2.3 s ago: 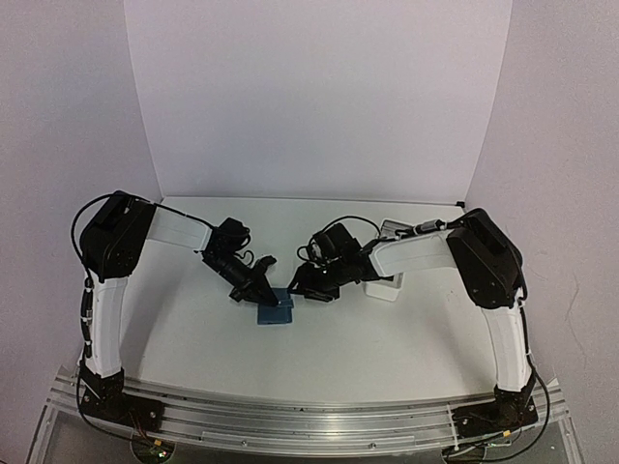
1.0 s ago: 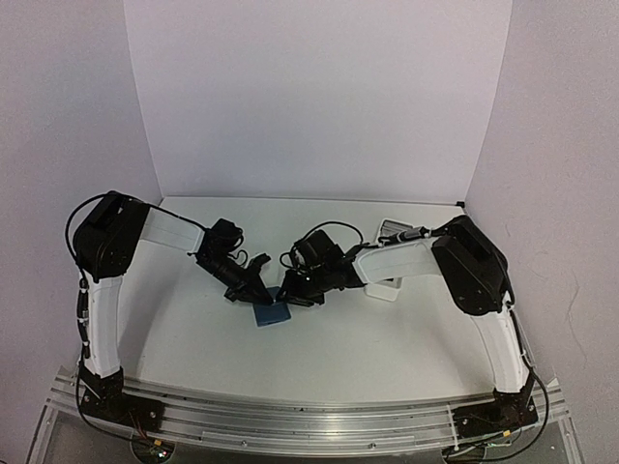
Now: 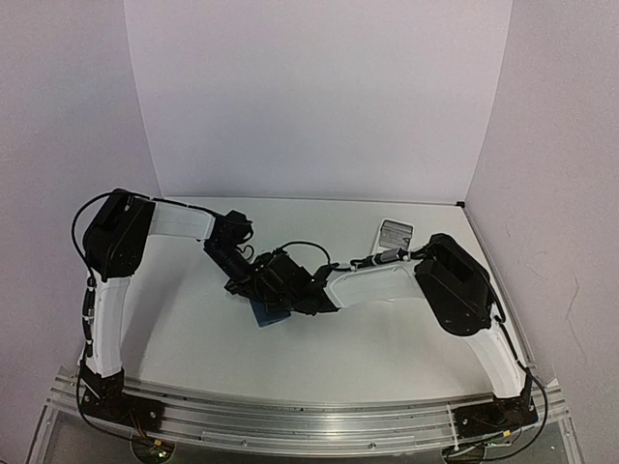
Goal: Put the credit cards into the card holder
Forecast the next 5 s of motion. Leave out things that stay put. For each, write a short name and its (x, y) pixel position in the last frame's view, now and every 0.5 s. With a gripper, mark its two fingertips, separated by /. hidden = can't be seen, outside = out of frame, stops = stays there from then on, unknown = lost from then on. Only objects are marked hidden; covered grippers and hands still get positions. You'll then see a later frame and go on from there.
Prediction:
blue card holder: (268, 306) (265, 313) (262, 320) (265, 322) (268, 324) (267, 324) (268, 325) (272, 324) stops
robot's left gripper: (267, 302)/(269, 301) (235, 289)/(252, 283) (243, 324)/(254, 316) (253, 325)/(257, 321) (248, 298)/(248, 304) (246, 310)/(231, 339) (256, 315)/(245, 332) (255, 325)/(254, 326) stops
robot's right gripper: (276, 301)/(281, 301) (273, 303)/(276, 302) (269, 309)/(271, 309) (277, 313)/(278, 313) (275, 310)/(275, 310) (270, 309)/(270, 309) (269, 310)/(270, 310) (269, 307)/(273, 302) (284, 293)/(288, 279) (275, 313)/(276, 304) (276, 308)/(276, 304)

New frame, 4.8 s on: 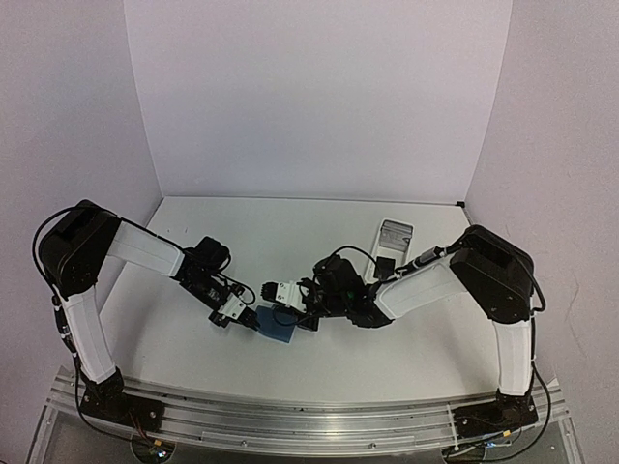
robot's right gripper: (276, 309)/(277, 304) (275, 309)/(277, 303) (279, 311)/(279, 310) (278, 307)/(278, 307) (280, 318)/(280, 318) (277, 320)/(277, 320) stops

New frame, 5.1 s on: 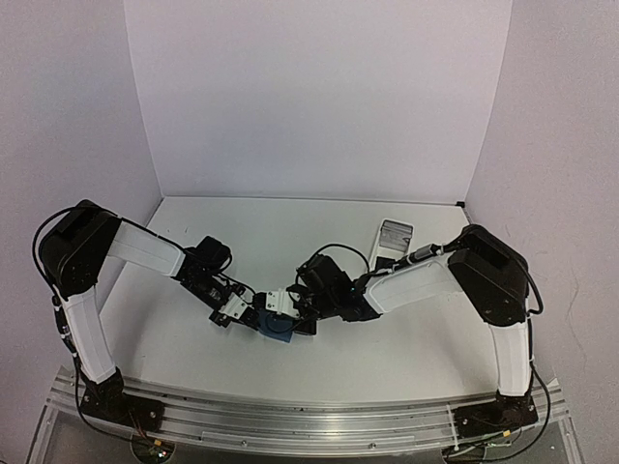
blue card holder: (276, 324) (276, 324) (276, 324) (276, 324) (274, 323) (266, 325) (258, 326) (260, 325) (263, 325) stops
robot's left gripper: (258, 326)/(258, 326) (258, 326)/(258, 326) (258, 326)/(257, 326) (258, 325)/(258, 326) (259, 323)/(256, 328) (249, 310)/(242, 324) (245, 298)/(237, 314) (240, 315)/(234, 324) (244, 315)/(239, 323) (246, 318)/(241, 325) (251, 321)/(240, 337)
robot's right gripper: (275, 319)/(275, 319) (278, 321)/(278, 321) (279, 322)/(279, 322) (278, 322)/(278, 322) (277, 322)/(277, 322) (260, 344)/(260, 344) (263, 339)/(263, 338) (274, 280)/(283, 275) (277, 314)/(284, 314) (271, 321)/(275, 321) (270, 318)/(274, 318)

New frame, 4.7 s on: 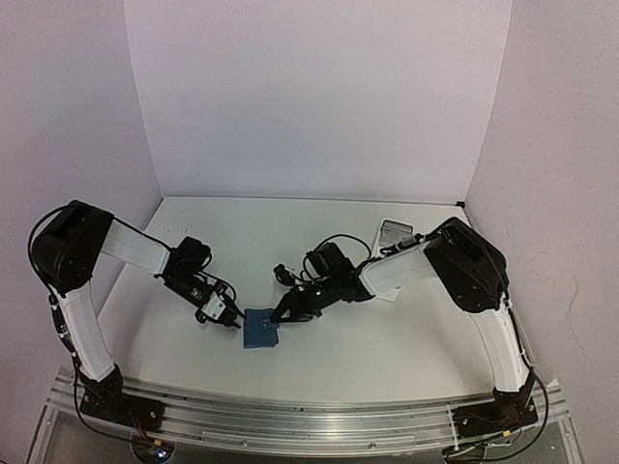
blue card holder: (261, 328) (266, 328) (258, 337) (256, 338) (253, 338) (250, 338) (248, 336) (246, 335) (246, 334) (248, 331) (252, 328)
robot's left gripper: (246, 318)/(241, 325) (252, 321)/(241, 338) (262, 309)/(249, 329) (257, 325)/(241, 344) (255, 325)/(238, 346) (261, 326)/(245, 347) (253, 320)/(232, 346) (258, 318)/(233, 348) (254, 325)/(237, 347) (252, 329)/(239, 345) (258, 321)/(244, 341)
robot's right gripper: (271, 321)/(275, 321) (270, 317)/(274, 317) (259, 324)/(266, 323) (271, 305)/(282, 305) (269, 342)/(279, 342) (271, 339)/(273, 339) (273, 338)/(273, 338) (268, 335)/(268, 335) (267, 333)/(267, 333) (268, 329)/(268, 329) (272, 324)/(272, 324)

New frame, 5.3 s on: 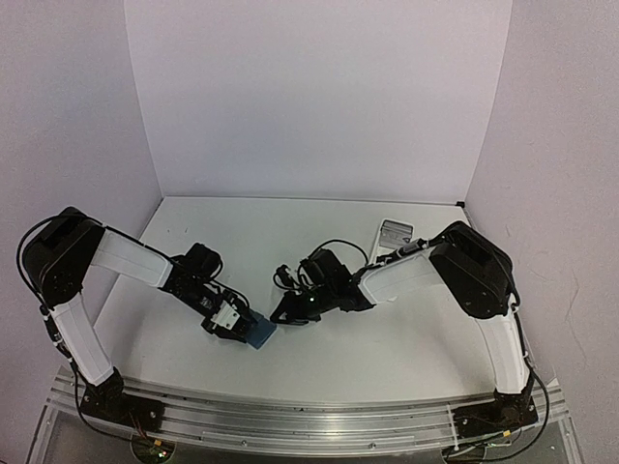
robot's left gripper: (256, 323)/(246, 340) (256, 317)/(244, 338) (251, 313)/(237, 340) (256, 312)/(241, 339) (258, 310)/(245, 335) (255, 317)/(244, 335) (255, 321)/(245, 336) stops
robot's right gripper: (271, 320)/(273, 320) (269, 315)/(270, 315) (269, 315)/(270, 315) (269, 315)/(270, 315) (268, 315)/(269, 315) (269, 317)/(270, 317) (269, 316)/(270, 317) (270, 315)/(271, 316) (269, 311)/(273, 311) (256, 291)/(265, 293) (258, 306)/(264, 310)

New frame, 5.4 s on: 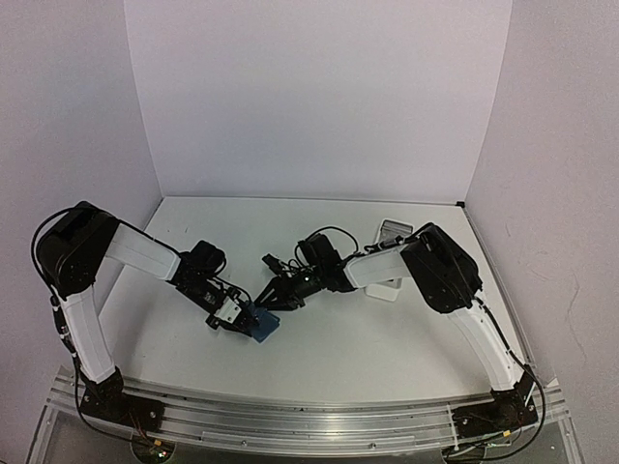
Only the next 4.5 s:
robot's left gripper: (257, 324)/(251, 333) (257, 323)/(251, 332) (245, 309)/(236, 326) (251, 315)/(236, 341) (258, 318)/(246, 338) (262, 320)/(251, 339) (264, 316)/(254, 334) (262, 311)/(251, 335) (257, 305)/(245, 333) (266, 306)/(253, 332)
robot's right gripper: (257, 308)/(262, 311) (260, 311)/(262, 311) (261, 312)/(262, 312) (260, 314)/(260, 314) (260, 315)/(261, 315) (261, 315)/(264, 315) (267, 306)/(278, 307) (289, 312)/(299, 316) (283, 328)/(288, 331) (282, 325)/(284, 327)

